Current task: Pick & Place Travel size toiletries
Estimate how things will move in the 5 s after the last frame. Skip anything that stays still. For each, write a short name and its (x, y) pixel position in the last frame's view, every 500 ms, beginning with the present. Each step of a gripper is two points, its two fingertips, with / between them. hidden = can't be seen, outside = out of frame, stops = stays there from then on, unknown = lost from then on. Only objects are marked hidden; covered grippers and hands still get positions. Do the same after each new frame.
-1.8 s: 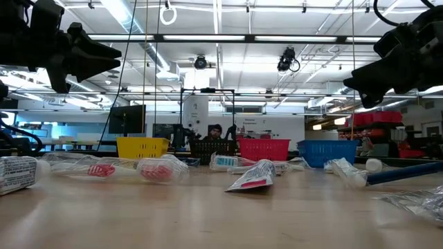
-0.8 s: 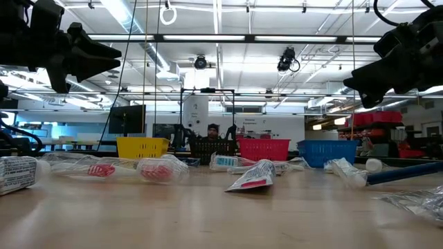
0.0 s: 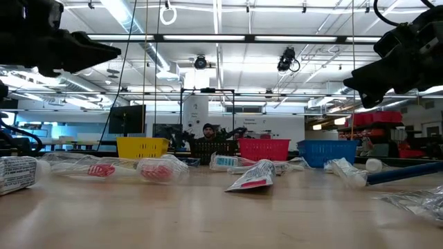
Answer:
blue disposable razor: (170, 163) (170, 163) (170, 163) (170, 163) (170, 163) (170, 163) (170, 163) (170, 163) (169, 163) (169, 148) (165, 120)
robot's left gripper: (121, 52)/(117, 55) (109, 22)/(96, 17) (111, 6)/(106, 0) (121, 49)/(116, 41) (131, 90)/(131, 83) (140, 124)/(142, 120) (158, 149)/(161, 147) (151, 166)/(154, 165) (150, 165)/(151, 165) (157, 154)/(158, 154) (150, 123)/(152, 122)
robot's right gripper: (352, 76)/(345, 84) (351, 75)/(344, 83) (334, 83)/(334, 89) (334, 80)/(334, 88) (332, 68)/(333, 76) (333, 70)/(335, 78) (333, 87)/(336, 93) stops

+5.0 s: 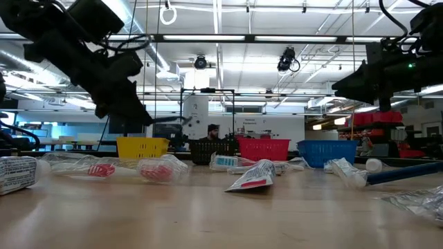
blue disposable razor: (165, 120) (150, 120) hidden hidden hidden hidden hidden hidden hidden hidden hidden
robot's left gripper: (150, 123)/(152, 122) (139, 123)/(142, 123) (135, 144)/(138, 144) (138, 149)/(141, 149) (137, 148)/(144, 148) (152, 134)/(161, 134) (188, 114)/(188, 111) (180, 133)/(170, 132) (176, 147)/(161, 150) (174, 166)/(154, 173) (166, 168)/(158, 171)

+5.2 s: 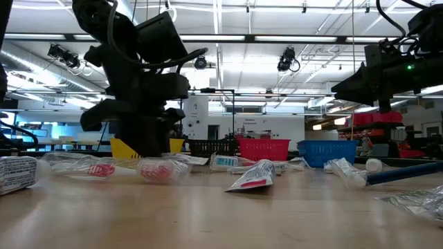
white toothpaste tube: (177, 162) (203, 140) (211, 127) (210, 129) hidden hidden hidden hidden hidden hidden hidden
robot's left gripper: (169, 167)/(164, 169) (201, 142)/(200, 145) (213, 129)/(216, 130) (208, 133)/(211, 132) (207, 140)/(211, 139) (207, 133)/(212, 132) (195, 99)/(199, 96) (179, 82)/(184, 77) (176, 85)/(181, 81) (173, 89)/(178, 85) (168, 97)/(172, 94)
robot's right gripper: (332, 91)/(336, 96) (332, 91)/(336, 96) (332, 91)/(336, 96) (332, 91)/(336, 96) (332, 92)/(336, 97) (332, 93)/(335, 98) (326, 76)/(324, 81) (303, 80)/(300, 85) (268, 82)/(264, 88) (261, 86)/(257, 92) (265, 110)/(263, 114)

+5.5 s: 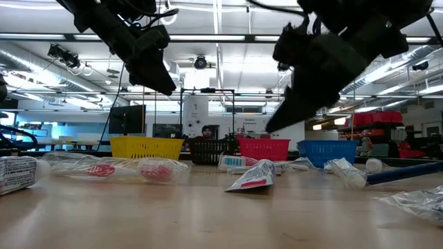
small plastic-wrapped packet: (258, 169) (258, 166) (259, 164) (260, 161) (261, 146) (262, 131) (263, 139) hidden hidden hidden hidden
robot's left gripper: (171, 94)/(174, 89) (173, 91)/(177, 87) (173, 91)/(177, 87) (173, 91)/(177, 87) (174, 91)/(177, 86) (174, 91)/(178, 86) (174, 91)/(178, 86) (177, 88)/(179, 85) (181, 84)/(183, 81) stops
robot's right gripper: (271, 129)/(269, 132) (276, 168)/(275, 167) (276, 174)/(276, 174) (265, 159)/(264, 159) (256, 100)/(260, 100) (263, 129)/(267, 130) (263, 143)/(267, 143) (253, 115)/(255, 118) (268, 144)/(265, 143) (275, 169)/(271, 168) (272, 171)/(271, 170)

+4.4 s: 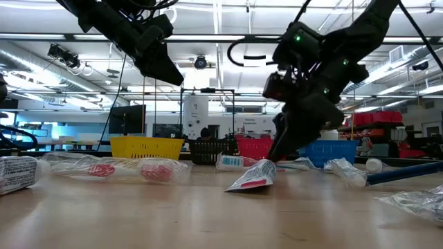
wrapped teal and white toothbrush: (264, 163) (267, 163) (266, 154) (288, 101) (315, 117) (320, 135) (321, 143) stops
robot's left gripper: (181, 84)/(183, 81) (180, 84)/(183, 81) (181, 84)/(183, 81) (183, 81)/(185, 77) (183, 80)/(186, 77) (183, 80)/(186, 77) (183, 80)/(186, 77) (183, 80)/(186, 77) (188, 74)/(190, 70) (181, 83)/(184, 78) (176, 88)/(181, 83)
robot's right gripper: (274, 161)/(270, 161) (274, 171)/(272, 171) (267, 153)/(266, 153) (287, 101)/(289, 101) (313, 121)/(316, 122) (312, 136)/(315, 136) (310, 136)/(316, 136) (280, 97)/(283, 101) (329, 94)/(320, 102) (368, 125)/(352, 132) (400, 172)/(382, 173)

